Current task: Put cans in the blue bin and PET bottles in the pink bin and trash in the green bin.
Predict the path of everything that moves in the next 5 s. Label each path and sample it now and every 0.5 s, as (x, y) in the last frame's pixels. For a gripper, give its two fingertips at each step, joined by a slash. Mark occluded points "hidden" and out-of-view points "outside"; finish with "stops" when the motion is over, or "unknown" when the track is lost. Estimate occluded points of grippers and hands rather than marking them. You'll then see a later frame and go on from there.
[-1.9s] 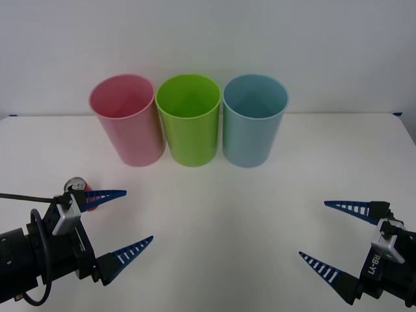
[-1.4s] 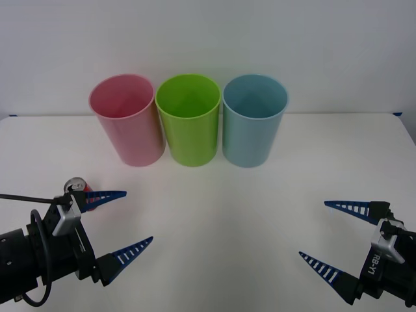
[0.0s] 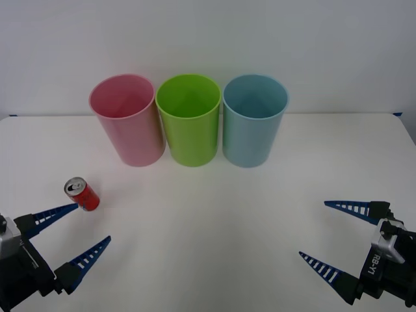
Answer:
red soda can: (82, 194) (82, 194) (82, 194) (82, 194) (82, 194) (82, 194) (82, 194) (82, 194) (81, 191) (83, 188) (85, 185)
robot's left gripper: (110, 239)/(81, 208) (71, 237)/(39, 207) (53, 233)/(20, 208) (55, 230)/(25, 207) (77, 225)/(49, 203) (93, 217)/(66, 197) (102, 203)/(75, 185) (107, 196)/(79, 179) (99, 189)/(88, 183) (98, 189)/(89, 184) (96, 183)/(93, 182)

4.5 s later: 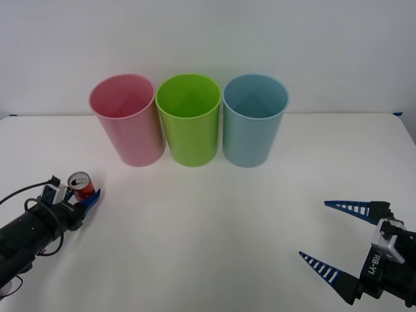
red soda can: (83, 188) (85, 185) (85, 183) (88, 188) (105, 183) (137, 171) (158, 154) (179, 131) (212, 94) (239, 65) (257, 46)
robot's left gripper: (98, 189)/(89, 184) (96, 184)/(93, 182) (97, 182)/(95, 180) (101, 189)/(99, 186) (121, 185)/(119, 182) (154, 174)/(153, 171) (174, 158)/(172, 155) (193, 136)/(191, 134) (234, 96)/(231, 94) (263, 53)/(260, 51) (270, 48)/(268, 46)

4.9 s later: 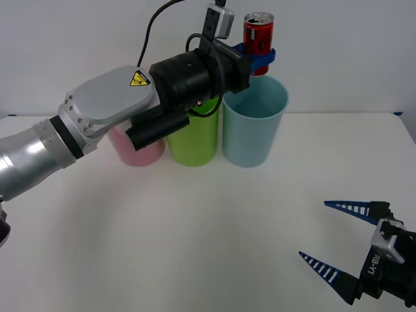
red soda can: (258, 44) (254, 54) (250, 64) (248, 69) hidden hidden hidden hidden hidden hidden hidden
robot's left gripper: (271, 48)/(268, 47) (265, 57)/(262, 56) (260, 70)/(257, 68) (261, 76)/(252, 70) (278, 80)/(246, 61) (283, 75)/(250, 55) (289, 45)/(254, 28) (256, 31)/(220, 11) (201, 31)/(168, 6) (159, 76)/(131, 47) (142, 135)/(116, 105)

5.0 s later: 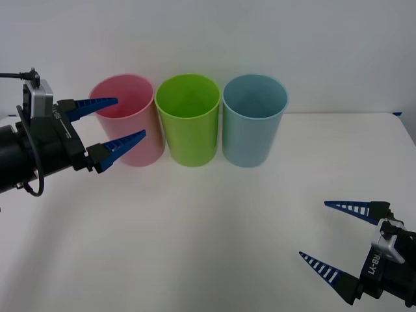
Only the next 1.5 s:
robot's left gripper: (142, 135)/(116, 105) (134, 169)/(108, 141) (133, 203)/(108, 175) (132, 221)/(106, 193)

